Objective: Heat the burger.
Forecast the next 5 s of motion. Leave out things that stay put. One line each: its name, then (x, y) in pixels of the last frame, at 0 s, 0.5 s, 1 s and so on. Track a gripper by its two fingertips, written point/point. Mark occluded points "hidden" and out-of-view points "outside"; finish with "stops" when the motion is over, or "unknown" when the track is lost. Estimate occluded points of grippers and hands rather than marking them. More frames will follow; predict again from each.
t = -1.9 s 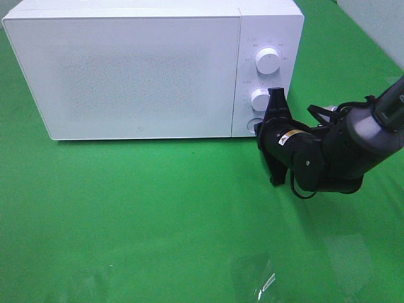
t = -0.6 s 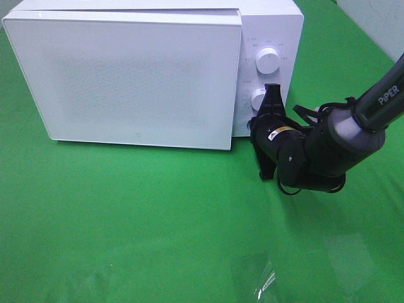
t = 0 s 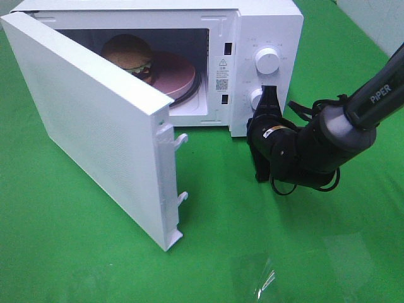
white microwave door: (92, 121) (73, 131) stops
right gripper: (251, 122)/(251, 126) (251, 121)/(251, 126) (246, 117)/(247, 121) (239, 126)/(241, 130) (245, 140)/(246, 144) (248, 137)/(247, 142) (250, 131)/(248, 137) (251, 118)/(254, 133) (239, 90)/(246, 122) (205, 79)/(210, 117) (181, 78)/(186, 116)

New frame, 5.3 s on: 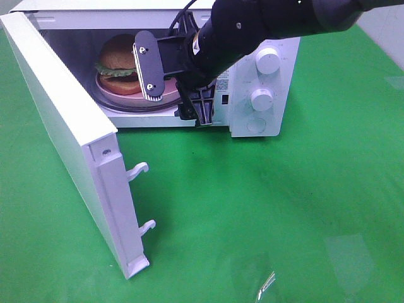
burger: (125, 64) (125, 64) (125, 64) (125, 64) (125, 64) (131, 65) (141, 65) (140, 65) (137, 66) (133, 66) (131, 70)
pink plate: (146, 79) (146, 79) (146, 79) (146, 79) (146, 79) (150, 80) (156, 82) (155, 83) (152, 84) (149, 84) (148, 89)
right gripper: (172, 77)/(177, 114) (168, 80)/(172, 116) (164, 83)/(167, 119) (161, 86)/(163, 122) (158, 90)/(159, 124) (158, 93)/(159, 119) (159, 98)/(160, 108) (162, 98)/(163, 106) (166, 98)/(167, 105) (170, 98)/(171, 105) (175, 103)/(177, 110)

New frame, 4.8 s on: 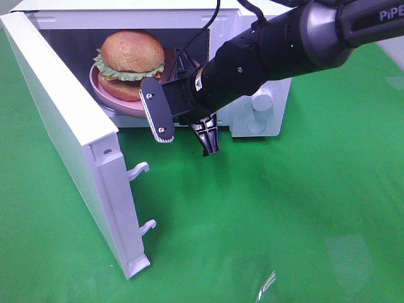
burger: (130, 66) (133, 77) (156, 93) (186, 103) (235, 102) (302, 95) (384, 100) hidden hidden hidden hidden
pink plate: (146, 84) (150, 97) (175, 113) (206, 125) (255, 129) (319, 128) (398, 128) (403, 133) hidden hidden hidden
right gripper: (171, 98)/(173, 105) (181, 110)/(183, 117) (210, 126)/(212, 134) (247, 138)/(249, 146) (301, 142)/(304, 151) (371, 141)/(373, 150) (403, 136)/(403, 146) outside outside (403, 189)/(403, 198) (403, 198)/(403, 207)

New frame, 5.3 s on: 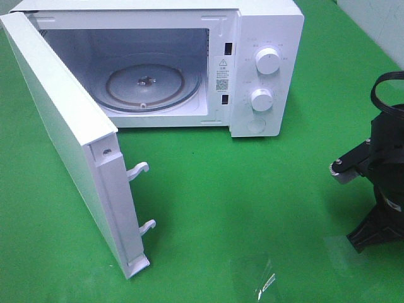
right gripper: (403, 205)/(403, 213) (403, 209)/(399, 218) (402, 188)/(384, 207) (399, 167)/(369, 195) (398, 155)/(360, 189) outside outside outside outside outside outside

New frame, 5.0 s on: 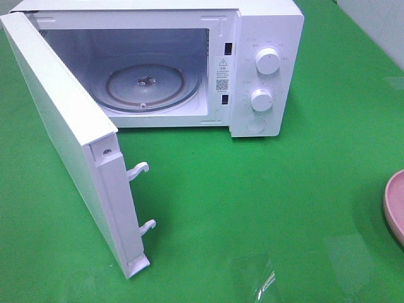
white microwave door: (73, 131) (73, 131) (73, 131) (73, 131) (73, 131) (74, 131) (100, 114) (122, 94) (128, 81) stops
left gripper: outside outside outside outside outside (32, 83)/(33, 88) (64, 91)/(65, 96) (107, 85)/(109, 90) (144, 67)/(146, 72) (177, 63)/(179, 68) (197, 60)/(199, 64)

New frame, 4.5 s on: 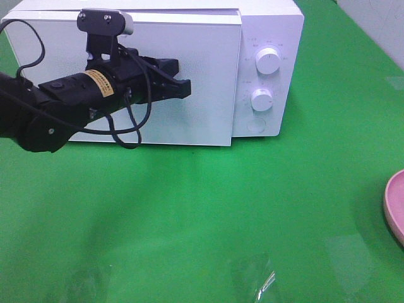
left gripper: (177, 63)/(179, 68) (197, 60)/(199, 64) (209, 68)/(211, 72) (204, 91)/(207, 95) (157, 101)/(163, 104) (76, 98)/(83, 101) outside outside outside outside outside

